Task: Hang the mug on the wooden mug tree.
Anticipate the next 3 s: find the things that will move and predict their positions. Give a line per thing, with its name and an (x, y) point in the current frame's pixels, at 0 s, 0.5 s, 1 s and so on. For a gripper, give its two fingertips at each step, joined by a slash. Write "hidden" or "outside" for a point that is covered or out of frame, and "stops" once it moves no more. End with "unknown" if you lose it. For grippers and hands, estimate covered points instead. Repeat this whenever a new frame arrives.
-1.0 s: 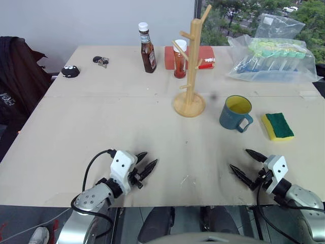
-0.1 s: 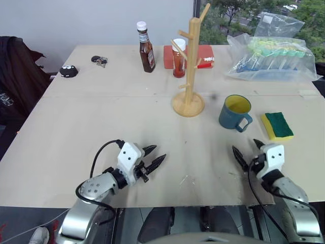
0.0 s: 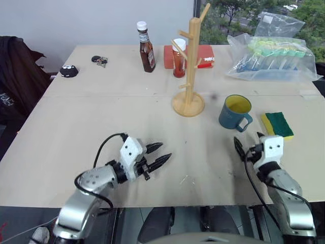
blue mug with yellow interior: (235, 113) (234, 112) (232, 118) (225, 107) (217, 85) (211, 83) (207, 83)
left gripper: (163, 143)/(172, 154) (173, 135)/(179, 149) (174, 131)/(180, 146) (169, 114)/(179, 125) (161, 98)/(176, 105) (159, 96)/(183, 109) (161, 94)/(186, 107)
right gripper: (234, 136)/(257, 132) (238, 124)/(259, 124) (243, 120)/(250, 117) (236, 103)/(240, 99) (225, 68)/(226, 64) (216, 64)/(217, 60) (212, 65)/(211, 55)

